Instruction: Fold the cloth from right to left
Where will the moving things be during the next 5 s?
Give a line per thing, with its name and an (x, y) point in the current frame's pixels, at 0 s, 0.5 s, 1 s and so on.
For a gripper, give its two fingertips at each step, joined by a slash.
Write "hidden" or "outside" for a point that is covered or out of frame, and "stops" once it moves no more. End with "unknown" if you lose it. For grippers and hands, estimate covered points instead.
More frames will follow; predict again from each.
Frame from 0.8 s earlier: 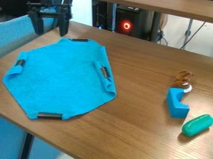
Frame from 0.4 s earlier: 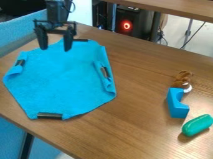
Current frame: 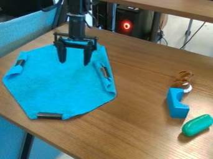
blue cloth: (61, 79) (61, 79) (61, 79) (61, 79) (60, 79) (60, 79) (64, 79) (74, 80) (84, 81) (91, 81) (84, 78)
black robot gripper: (63, 63)/(86, 65) (79, 62)/(103, 63) (90, 64)/(113, 65) (93, 70)/(116, 72) (97, 74)/(111, 75) (103, 74)/(108, 75) (114, 67)/(118, 68) (126, 65)/(131, 66) (139, 63)/(144, 64) (143, 60)/(148, 60) (114, 54)/(119, 54)

